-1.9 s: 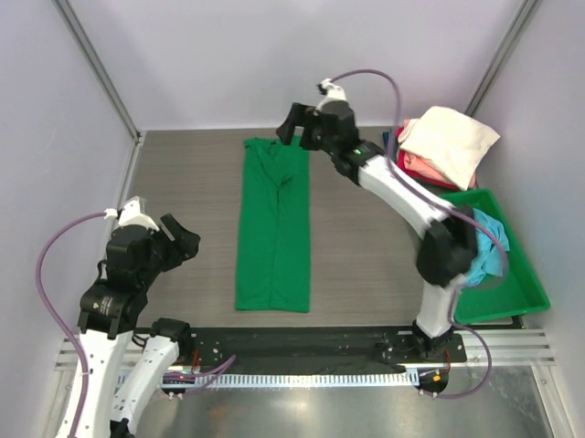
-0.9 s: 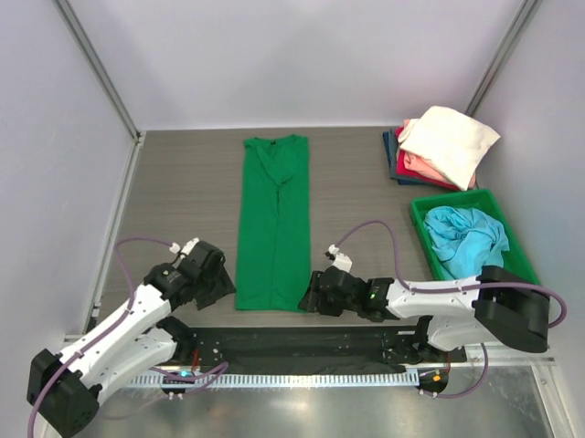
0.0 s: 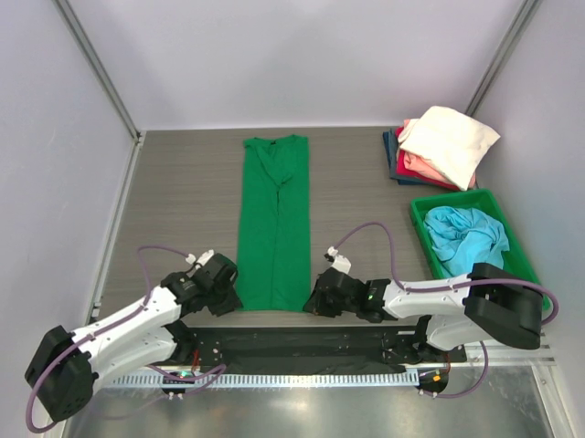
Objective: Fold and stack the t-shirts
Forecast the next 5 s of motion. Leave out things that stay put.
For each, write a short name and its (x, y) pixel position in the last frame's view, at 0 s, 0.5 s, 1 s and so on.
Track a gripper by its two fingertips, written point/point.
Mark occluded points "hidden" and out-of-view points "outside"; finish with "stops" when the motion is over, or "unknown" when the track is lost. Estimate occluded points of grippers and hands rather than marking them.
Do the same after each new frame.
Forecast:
green t-shirt: (274, 224) (279, 225) (279, 201) (278, 196) (278, 195) (278, 194) (278, 194) (278, 194) (278, 194) (278, 195) (281, 211)
robot's left gripper: (235, 307)/(240, 303) (245, 290)/(245, 290) (242, 240)/(243, 240) (244, 206)/(244, 206) (245, 203)/(245, 203) (236, 167)/(250, 160) (226, 228)/(240, 220) (234, 253)/(245, 245) (239, 252)/(248, 246) (245, 247)/(245, 247) (250, 253)/(250, 253)
robot's right gripper: (305, 308)/(307, 308) (319, 307)/(319, 307) (318, 235)/(318, 235) (312, 200)/(312, 200) (309, 201)/(309, 201) (303, 153)/(324, 159) (314, 231)/(333, 237) (307, 237)/(318, 240) (307, 241)/(317, 244) (311, 245)/(313, 245) (322, 254)/(322, 254)

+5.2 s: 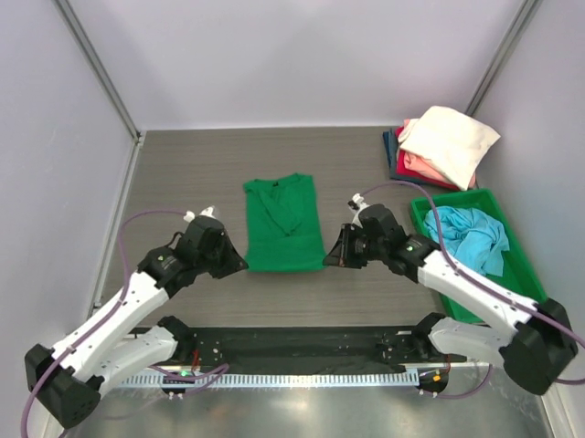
green t-shirt: (283, 225) (285, 234) (285, 230) (283, 222) (280, 215) (279, 215) (275, 219) (279, 220) (320, 194) (377, 144) (416, 132)
robot's left gripper: (245, 264)/(245, 264) (236, 241)/(236, 241) (243, 202)/(243, 202) (246, 188)/(246, 188) (238, 180)/(248, 175) (212, 195)/(231, 186) (192, 227)/(213, 219) (185, 251)/(206, 243) (180, 250)/(203, 241) stops
robot's right gripper: (325, 262)/(325, 262) (326, 238)/(327, 238) (331, 212)/(331, 212) (326, 197)/(326, 197) (313, 180)/(328, 184) (314, 194)/(334, 202) (298, 188)/(314, 194) (291, 212)/(292, 212) (333, 169)/(334, 170) (380, 121)/(382, 121) (420, 110)/(422, 110)

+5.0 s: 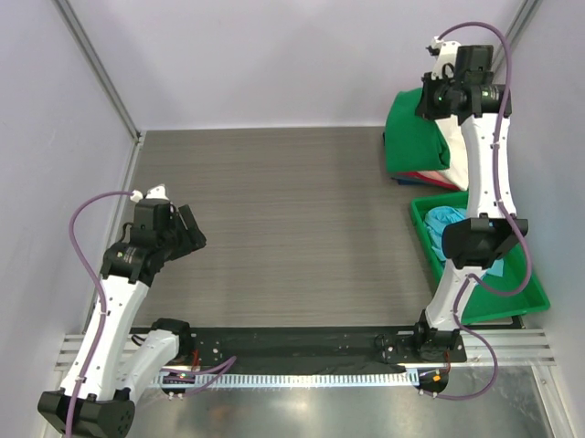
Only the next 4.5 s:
green t-shirt: (415, 133) (430, 118) (440, 121) (450, 129) (453, 136) (451, 136) (443, 139) (444, 139) stops
robot's right gripper: (418, 111)/(420, 111) (445, 95)/(446, 95) (449, 100)/(451, 100) (466, 108)/(482, 105) (476, 104)/(509, 107) (453, 92)/(479, 100) (420, 126)/(444, 131) (433, 85)/(463, 91) (301, 168)/(333, 166) (320, 240)/(348, 243)

